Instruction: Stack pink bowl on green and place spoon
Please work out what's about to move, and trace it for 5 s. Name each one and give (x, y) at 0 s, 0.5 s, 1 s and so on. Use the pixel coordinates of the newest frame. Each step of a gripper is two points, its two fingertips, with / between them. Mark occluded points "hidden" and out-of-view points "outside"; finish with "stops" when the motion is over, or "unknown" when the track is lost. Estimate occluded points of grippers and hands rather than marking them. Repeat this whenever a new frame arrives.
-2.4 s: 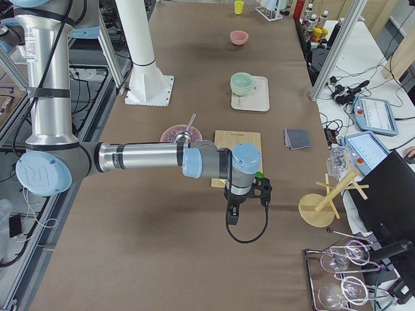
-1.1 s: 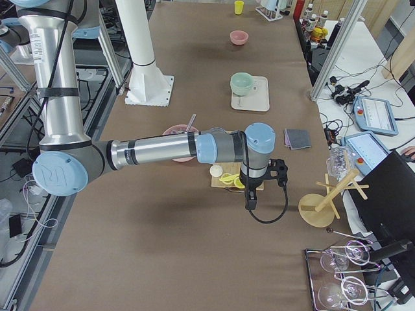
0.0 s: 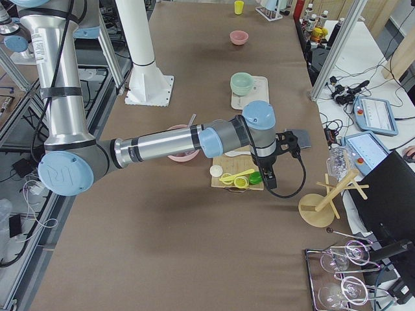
small pink bowl: (239, 38) (239, 38) (239, 38) (239, 38) (242, 37) (244, 37) (247, 39) (251, 54) (250, 63) (247, 69) (244, 74)
robot's left gripper: outside (255, 0)/(251, 6) (248, 16)/(245, 21) (242, 28)/(240, 32) (239, 33)/(239, 34) (240, 34)/(240, 34) (248, 33)/(248, 33) (252, 47)/(252, 47) (248, 66)/(248, 67) (245, 69)/(245, 70) (243, 67)/(243, 68)
robot's right gripper: (263, 166)/(270, 187) (261, 159)/(268, 178) (257, 163)/(263, 181) stops

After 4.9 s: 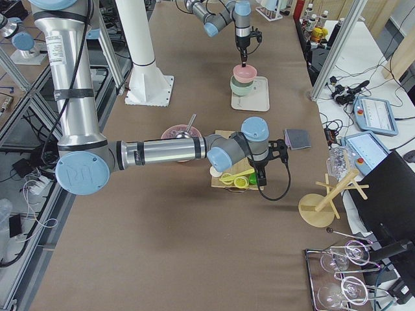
robot's left gripper: (243, 67)/(243, 68) (241, 69)/(241, 69) (239, 72)/(239, 72) (239, 73)/(239, 73) (240, 73)/(240, 73) (240, 72)/(240, 72) (241, 72)/(241, 73) (246, 63)/(248, 68) (252, 39)/(251, 45) (252, 20)/(249, 26) (252, 18)/(249, 23)
robot's right gripper: (258, 164)/(262, 183) (257, 165)/(261, 184) (257, 165)/(261, 184) (257, 166)/(261, 184) (257, 166)/(261, 185) (257, 166)/(261, 185) (257, 166)/(261, 185) (258, 165)/(262, 184) (263, 152)/(264, 170) (260, 142)/(260, 156) (250, 146)/(250, 155)

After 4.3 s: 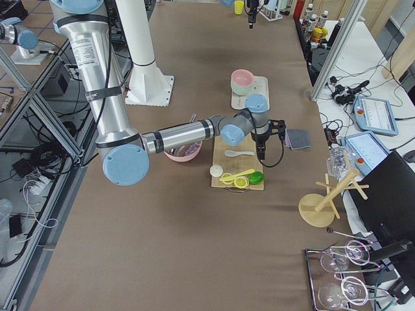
white spoon: (238, 154) (238, 154) (238, 154) (238, 154) (247, 140) (256, 125) (266, 110) (264, 93) (260, 79) (252, 80) (246, 82)
robot's left gripper: (252, 24)/(249, 29) (252, 18)/(249, 24) (252, 18)/(249, 23) (252, 18)/(249, 23) (252, 18)/(249, 24) (253, 15)/(250, 21) outside/(253, 2) outside outside stops
robot's right gripper: (262, 144)/(262, 159) (253, 145)/(253, 154) (243, 150)/(243, 158) (241, 152)/(241, 158) (241, 153)/(241, 156) (252, 140)/(252, 143) (267, 112)/(266, 114) (269, 86)/(267, 89) (260, 78)/(258, 80) (252, 81)/(251, 83) (250, 82)/(248, 84)

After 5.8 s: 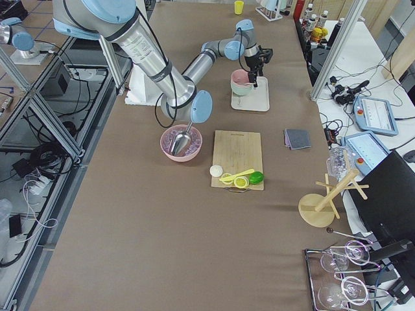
robot's right gripper: (261, 78)/(256, 87) (275, 96)/(274, 108) (263, 125)/(265, 140) (243, 165)/(248, 183) (212, 198)/(215, 220) (205, 206)/(207, 229) (208, 201)/(209, 224) (206, 205)/(207, 228) stops

